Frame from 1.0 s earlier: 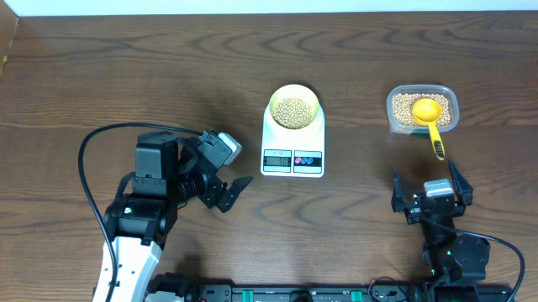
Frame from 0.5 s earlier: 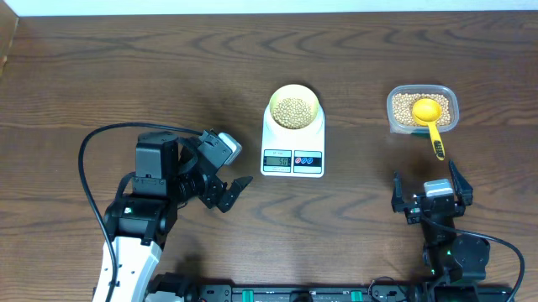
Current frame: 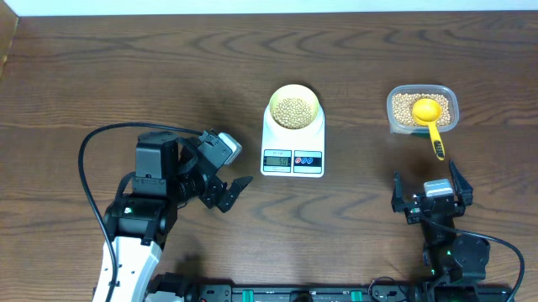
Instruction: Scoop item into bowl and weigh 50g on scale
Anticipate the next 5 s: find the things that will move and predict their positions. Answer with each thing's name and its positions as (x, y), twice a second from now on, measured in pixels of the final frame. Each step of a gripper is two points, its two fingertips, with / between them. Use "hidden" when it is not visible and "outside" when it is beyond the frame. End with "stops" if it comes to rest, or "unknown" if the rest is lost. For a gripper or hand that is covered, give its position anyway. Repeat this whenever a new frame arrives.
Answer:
robot's left gripper: (220, 147)/(250, 178) (220, 147)/(250, 178) (220, 147)/(250, 178) (220, 147)/(250, 178) (215, 140)/(247, 173) (161, 149)/(208, 163) (149, 166)/(196, 171) (152, 174)/(197, 177) (154, 175)/(198, 177) (147, 171)/(192, 170) (145, 170)/(190, 168)

